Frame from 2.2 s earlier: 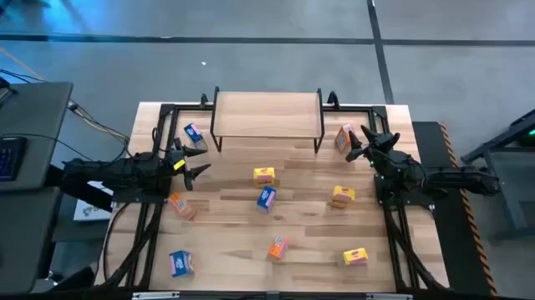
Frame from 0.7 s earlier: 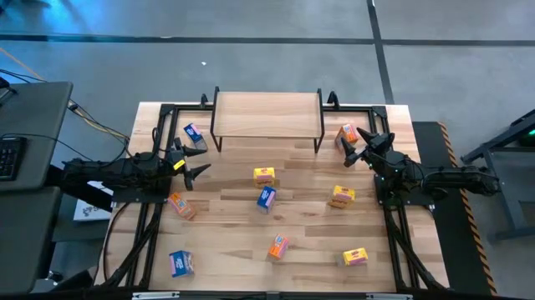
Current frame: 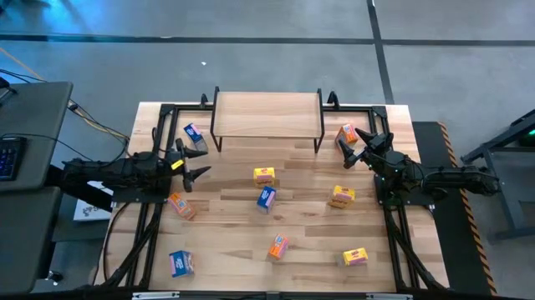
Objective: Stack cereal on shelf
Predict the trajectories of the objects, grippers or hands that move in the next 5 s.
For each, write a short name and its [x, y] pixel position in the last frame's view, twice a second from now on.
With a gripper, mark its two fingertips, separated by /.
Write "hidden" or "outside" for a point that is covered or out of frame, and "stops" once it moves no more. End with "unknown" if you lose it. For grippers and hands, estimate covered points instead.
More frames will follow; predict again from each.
robot's left gripper: [208, 154]/[211, 167] [204, 146]/[208, 160] [202, 143]/[206, 157] [206, 148]/[210, 161] stops
robot's right gripper: [339, 140]/[354, 129] [342, 135]/[355, 127] [351, 129]/[361, 118] [353, 124]/[366, 114] [363, 114]/[377, 103] [357, 112]/[378, 104] [349, 126]/[370, 119] [343, 136]/[363, 128] [343, 138]/[363, 130] [342, 143]/[358, 134] [342, 143]/[356, 136]

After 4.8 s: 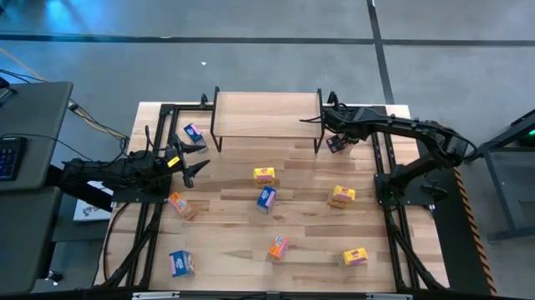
orange cereal box: [346, 138] [346, 138] [346, 138] [344, 132] [339, 115] [329, 98] [319, 80] [308, 78] [305, 87] [307, 95] [308, 98]
robot's right gripper: [342, 143]/[357, 135] [343, 143]/[355, 136] [345, 142]/[353, 137] [344, 135]/[352, 131] [343, 119]/[351, 115] [340, 90]/[349, 85] [325, 79]/[331, 71] [314, 86]/[317, 76] [312, 100]/[313, 91] stops

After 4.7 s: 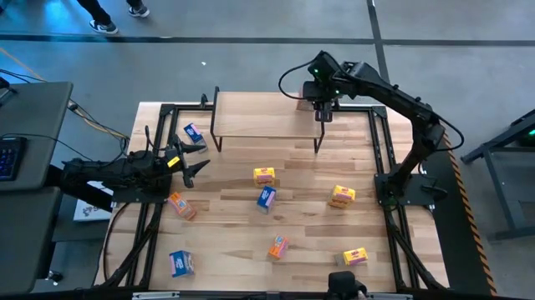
robot's right gripper: [313, 105]/[313, 96] [314, 104]/[314, 95] [314, 104]/[313, 93] [314, 103]/[313, 89] [315, 101]/[315, 87] [317, 97]/[317, 83] [319, 95]/[319, 81] [323, 90]/[327, 75] [327, 101]/[332, 86] [330, 117]/[336, 103] [329, 130]/[336, 118]

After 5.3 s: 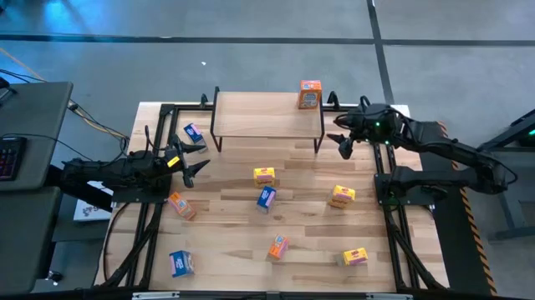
robot's left gripper: [206, 147]/[210, 160] [205, 147]/[210, 159] [200, 137]/[205, 149] [203, 144]/[205, 157] [193, 128]/[198, 139] [202, 125]/[207, 137] [223, 136]/[228, 149] [244, 149]/[248, 163] [253, 156]/[257, 169] [256, 163]/[259, 176] [259, 166]/[262, 179]

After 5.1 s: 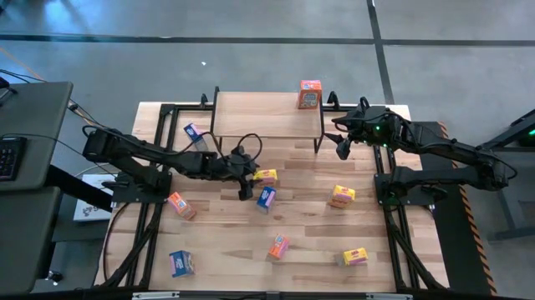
yellow cereal box: [266, 178] [266, 178] [265, 177] [266, 177] [266, 177] [266, 177] [266, 177] [266, 165] [263, 134] [262, 105] [266, 90]
robot's left gripper: [259, 167]/[262, 180] [260, 165]/[262, 178] [260, 166]/[263, 179] [260, 167]/[262, 180] [259, 169]/[262, 182] [261, 169]/[263, 181] [261, 171]/[263, 178] [261, 160]/[262, 167] [252, 128]/[255, 136] [248, 95]/[251, 103] [259, 82]/[262, 90]

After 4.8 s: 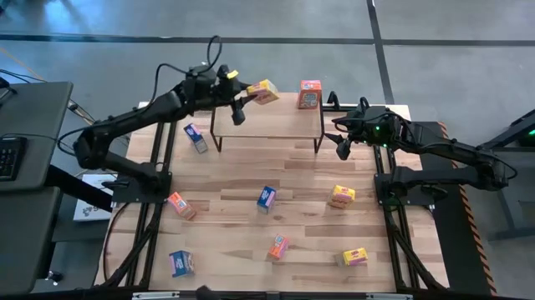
robot's left gripper: [254, 87]/[257, 94] [264, 80]/[266, 88] [261, 86]/[262, 93] [259, 87]/[260, 94] [259, 88]/[260, 95] [259, 88]/[261, 96] [259, 86]/[261, 97] [258, 83]/[261, 95] [255, 81]/[259, 93] [239, 77]/[245, 89] [212, 95]/[219, 106]

